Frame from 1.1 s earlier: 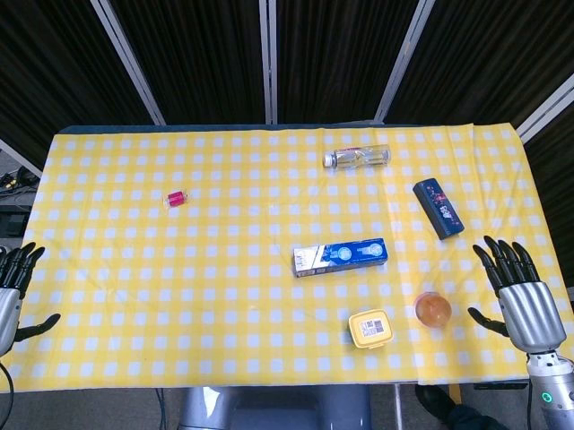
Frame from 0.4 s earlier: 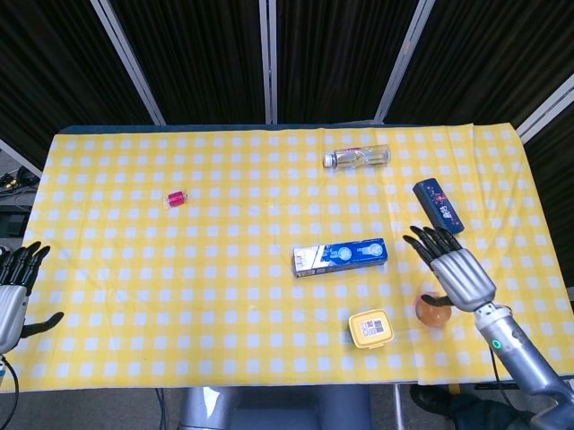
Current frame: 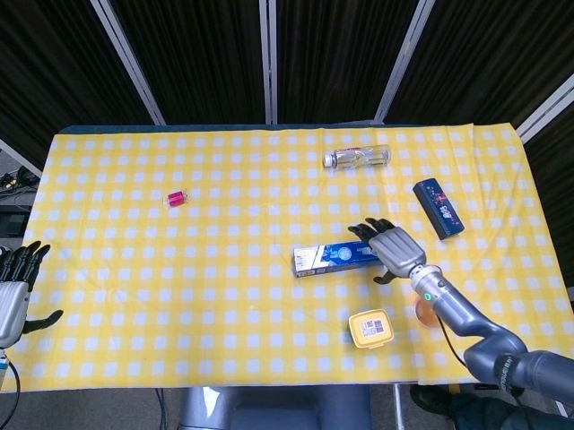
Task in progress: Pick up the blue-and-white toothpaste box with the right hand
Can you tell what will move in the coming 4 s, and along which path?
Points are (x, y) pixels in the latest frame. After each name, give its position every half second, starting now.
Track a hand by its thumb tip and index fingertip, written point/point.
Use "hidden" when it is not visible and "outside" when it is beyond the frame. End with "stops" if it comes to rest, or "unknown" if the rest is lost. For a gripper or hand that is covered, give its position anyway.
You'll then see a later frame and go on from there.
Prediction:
blue-and-white toothpaste box: (341, 257) (341, 257) (341, 253) (345, 239) (361, 212) (369, 190) (371, 186) (372, 211) (361, 253)
toothpaste tube: hidden hidden hidden hidden hidden (333, 211) (307, 216) (318, 201) (318, 201)
right robot hand: (374, 279)/(348, 228) (357, 271)/(337, 235) (356, 263)/(344, 235) (363, 249)/(345, 224) (378, 223)/(347, 210) (384, 202)/(341, 204) (388, 200)/(345, 198) (391, 221)/(364, 196) (378, 258)/(351, 215)

